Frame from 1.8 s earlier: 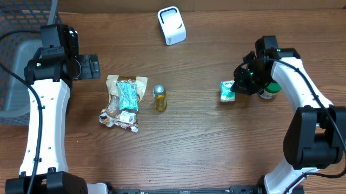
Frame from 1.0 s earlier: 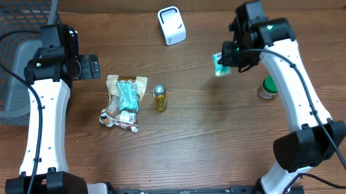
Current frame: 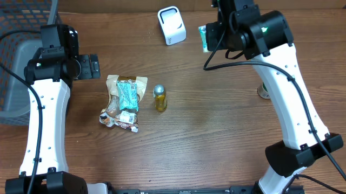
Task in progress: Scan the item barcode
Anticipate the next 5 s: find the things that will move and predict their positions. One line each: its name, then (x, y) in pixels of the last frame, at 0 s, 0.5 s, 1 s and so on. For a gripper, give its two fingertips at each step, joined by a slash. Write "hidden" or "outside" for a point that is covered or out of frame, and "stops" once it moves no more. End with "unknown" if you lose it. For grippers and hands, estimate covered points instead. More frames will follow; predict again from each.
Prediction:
small teal tissue pack: (207, 38) (203, 37) (203, 36) (202, 32) (200, 20) (187, 10) (164, 9) (164, 9) (164, 8) (196, 30) (232, 73)
robot's right gripper: (214, 37)/(214, 37) (212, 36)/(212, 36) (212, 35)/(212, 35) (211, 32)/(211, 32) (209, 20)/(209, 20) (192, 10)/(192, 10) (178, 11)/(178, 11) (178, 12)/(178, 12) (179, 16)/(179, 16) (204, 15)/(204, 15) (237, 77)/(237, 77)

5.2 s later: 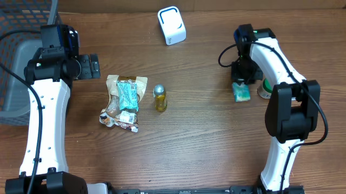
robot's right gripper: (240, 84)/(248, 84) (227, 67)/(253, 67) (204, 64)/(230, 66) stops

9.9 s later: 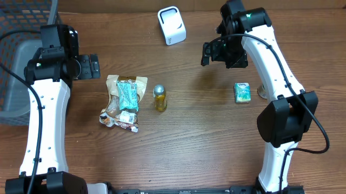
yellow liquid bottle with silver cap: (160, 98) (160, 98) (160, 98) (160, 98) (160, 98) (160, 98) (160, 98) (160, 98) (163, 96) (176, 88) (191, 91)
robot's right gripper: (204, 64)/(229, 66) (201, 59)/(225, 62) (188, 63)/(205, 66) (158, 81)/(184, 81) (153, 86)/(175, 86) (152, 90)/(174, 91) (148, 90)/(171, 90) (153, 93)/(169, 92) (158, 92)/(168, 92) (174, 79)/(183, 80) (193, 79)/(198, 80)

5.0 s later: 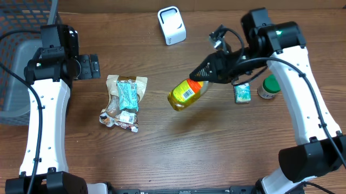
yellow liquid bottle with silver cap: (191, 91) (191, 95) (191, 95) (190, 94) (189, 92) (183, 98) (184, 98) (186, 98) (186, 98) (185, 96) (181, 68)
robot's right gripper: (193, 79)/(198, 80) (194, 82)/(197, 83) (194, 82)/(196, 82) (193, 82)/(196, 82) (190, 80)/(194, 80) (179, 89)/(188, 87) (180, 89)/(190, 88) (184, 90)/(194, 89) (185, 90)/(194, 89) (184, 89)/(193, 88) (177, 61)/(187, 58)

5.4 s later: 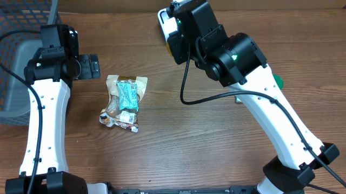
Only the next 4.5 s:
small teal tissue pack: (242, 92) hidden (242, 92) (242, 92) (242, 92) hidden hidden (242, 92) (242, 92) (246, 99)
yellow liquid bottle with silver cap: (177, 45) hidden (167, 8) (169, 6) (176, 6) (189, 10) (201, 15) (237, 50) (235, 67) (238, 70)
robot's right gripper: (174, 39)/(184, 34) (169, 34)/(177, 28) (158, 18)/(164, 11) (160, 6)/(165, 0) (165, 8)/(171, 3) (167, 9)/(172, 5) (197, 17)/(205, 13) (237, 41)/(246, 42) (236, 60)/(243, 61) (241, 70)/(249, 71)

